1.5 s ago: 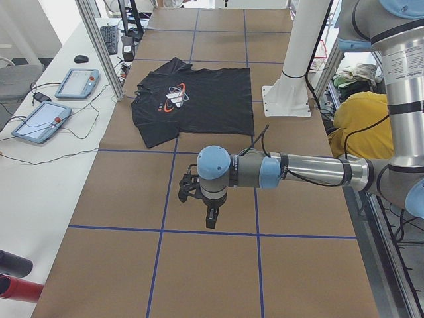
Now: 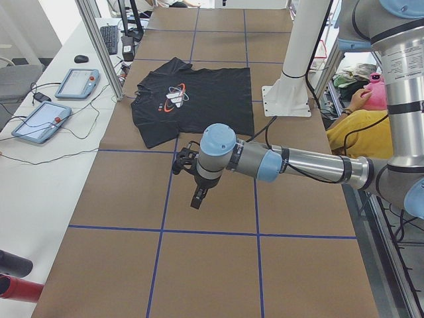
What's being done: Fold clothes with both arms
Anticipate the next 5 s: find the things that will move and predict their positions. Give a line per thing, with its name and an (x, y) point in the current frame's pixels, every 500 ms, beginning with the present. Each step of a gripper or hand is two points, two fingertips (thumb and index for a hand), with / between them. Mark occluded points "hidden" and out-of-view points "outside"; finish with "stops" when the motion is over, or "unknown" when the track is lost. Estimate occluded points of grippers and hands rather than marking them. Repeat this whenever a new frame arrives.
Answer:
pink plush toy: (376, 93) (380, 95) (383, 96) (384, 95) (383, 92) (383, 92) (381, 95) (376, 97) (374, 99) stops
robot's left gripper: (196, 204)/(206, 183) (176, 184)/(191, 167) (138, 160)/(158, 147) (132, 146)/(150, 134) (137, 143)/(155, 131) (137, 143)/(156, 131) stops
robot's right gripper: (224, 7)/(222, 1) (219, 5)/outside (209, 4)/outside (196, 11)/(193, 5) (185, 31)/(184, 26) (179, 48)/(180, 43) (176, 56)/(177, 51) (174, 60)/(175, 55) (174, 62)/(175, 58) stops

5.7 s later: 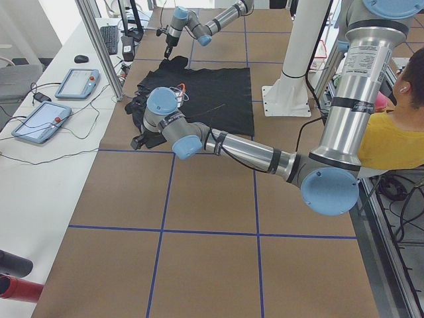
robot's left gripper: (139, 146)/(157, 134) (139, 146)/(157, 134) (139, 146)/(157, 134) (137, 138)/(154, 125) (141, 124)/(151, 109) (139, 135)/(145, 120) (143, 147)/(147, 133) (146, 150)/(150, 138) (146, 149)/(149, 139) (146, 148)/(148, 141) (147, 144)/(147, 144)
robot's right gripper: (166, 63)/(166, 63) (164, 74)/(164, 73) (163, 80)/(164, 80) (160, 77)/(165, 72) (167, 56)/(170, 50) (183, 31)/(184, 25) (191, 18)/(191, 12) stops

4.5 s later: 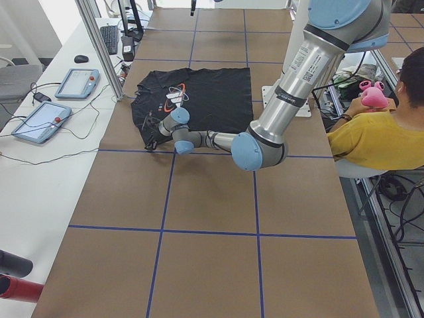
pink plush toy: (374, 95) (374, 95) (374, 95) (374, 95) (377, 94) (373, 97) (369, 100) stops
hand on the right: (386, 104)/(388, 99) (387, 104)/(388, 98) (388, 103)/(389, 98) (389, 103)/(389, 97) outside outside (379, 107)/(381, 100) stops
robot's left gripper: (146, 148)/(148, 141) (147, 144)/(147, 144) (146, 132)/(146, 131) (149, 112)/(149, 112) (162, 98)/(162, 98) (162, 98)/(162, 98) (159, 98)/(159, 97) (159, 97)/(160, 89) (172, 98)/(176, 85) (194, 102)/(199, 87) (215, 119)/(220, 104)
robot's right gripper: (192, 17)/(192, 12) (192, 17)/(192, 12) (192, 17)/(192, 12) (192, 17)/(192, 12) (192, 17)/(192, 12) (192, 17)/(192, 12) (192, 17)/(192, 12) (192, 17)/(192, 12) (193, 20)/(194, 16) (207, 30)/(209, 26) (226, 40)/(228, 35)

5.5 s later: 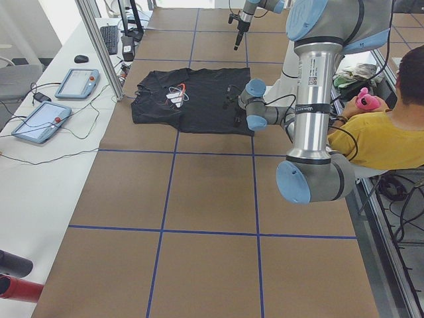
pink plush toy: (367, 101) (363, 102) (359, 103) (355, 104) (356, 104) (354, 104) (350, 104) (348, 105) (351, 104) (354, 103) (360, 103)
hand on the left: (360, 108)/(357, 97) outside outside outside (344, 117)/(342, 111) (343, 116)/(341, 108) (342, 113)/(339, 104) (341, 111)/(338, 101) (344, 109)/(340, 101) (348, 108)/(343, 101) (354, 109)/(348, 102)
hand on the right: (378, 106)/(378, 99) (374, 106)/(374, 98) (370, 106)/(371, 98) (366, 106)/(368, 98) (366, 105)/(369, 99) outside outside outside outside (370, 106)/(375, 101) (373, 107)/(377, 102)
robot's left gripper: (234, 125)/(237, 110) (245, 132)/(247, 118) (248, 137)/(250, 124) (250, 136)/(251, 127) (250, 135)/(251, 129) (251, 131)/(251, 131) (251, 130)/(251, 130) (250, 129)/(250, 129) stops
robot's right gripper: (236, 51)/(237, 45) (240, 55)/(242, 49) (240, 55)/(242, 49) (240, 55)/(242, 49) (240, 54)/(242, 49) (240, 54)/(242, 49) (241, 55)/(243, 49) (245, 59)/(246, 54) (247, 66)/(249, 62) (249, 69)/(250, 65) (249, 71)/(250, 68)

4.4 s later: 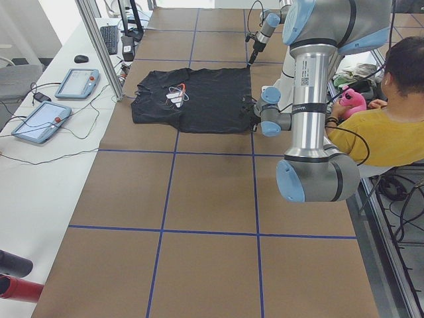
black printed t-shirt: (195, 100) (195, 100) (195, 100) (195, 100) (195, 100) (196, 99) (205, 97) (209, 97) (210, 98) (208, 99) (204, 100)
pink plush toy: (352, 103) (358, 103) (364, 102) (366, 103) (366, 103) (365, 103) (367, 103) stops
hand on the left: (346, 108)/(342, 101) (352, 109)/(347, 102) (359, 110)/(352, 102) stops
hand on the right: (370, 105)/(374, 101) (373, 107)/(376, 102) (376, 109)/(379, 103) (377, 109)/(380, 103) (377, 109)/(380, 104) (375, 109)/(379, 105) (377, 109)/(381, 105) (378, 109)/(382, 105) (379, 109)/(382, 105) outside outside
robot's left gripper: (249, 127)/(249, 127) (249, 127)/(249, 127) (249, 126)/(249, 126) (249, 126)/(249, 126) (249, 125)/(249, 125) (250, 122)/(250, 122) (263, 103)/(263, 103) (275, 92)/(275, 92) (261, 95)/(261, 95) (233, 95)/(233, 95) (211, 94)/(211, 94)
robot's right gripper: (248, 68)/(249, 64) (250, 71)/(250, 68) (248, 70)/(248, 67) (248, 70)/(248, 68) (248, 70)/(248, 69) (247, 68)/(247, 68) (253, 55)/(253, 55) (269, 45)/(269, 44) (260, 41)/(260, 41) (243, 41)/(244, 41) (229, 44)/(229, 44)

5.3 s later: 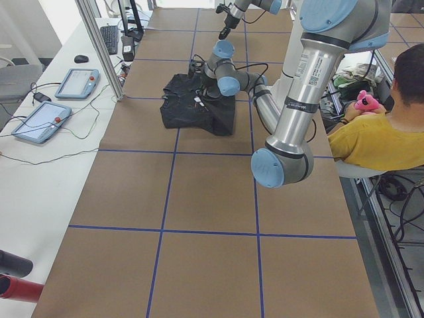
black printed t-shirt: (201, 101) (197, 100) (194, 99) (192, 100) (191, 100) (191, 101) (190, 101) (189, 102) stops
pink plush toy: (368, 105) (368, 105) (367, 105) (367, 104) (371, 101) (375, 99) (370, 98) (367, 99) (371, 99) (374, 98) (381, 97)
hand on the left: (360, 112)/(354, 104) (359, 112)/(354, 104) (359, 112)/(354, 105) (358, 112)/(353, 104) (357, 110)/(352, 103) (357, 108)/(351, 101) (355, 108)/(347, 100) (352, 110)/(346, 101) (354, 109)/(349, 101) stops
robot's left gripper: (200, 95)/(200, 95) (182, 95)/(182, 95) (170, 102)/(170, 102) (161, 109)/(161, 109) (155, 125)/(155, 125) (157, 129)/(157, 129) (157, 128)/(157, 128) (155, 127)/(155, 126) (153, 127)/(155, 125) (156, 123)/(165, 113) (178, 128)/(186, 116)
robot's right gripper: (218, 46)/(218, 46) (201, 45)/(201, 45) (187, 46)/(187, 46) (176, 52)/(176, 52) (173, 60)/(173, 60) (174, 61)/(174, 61) (174, 61)/(174, 60) (174, 61)/(174, 60) (173, 62)/(175, 60) (172, 61)/(178, 54) (178, 58)/(183, 51)

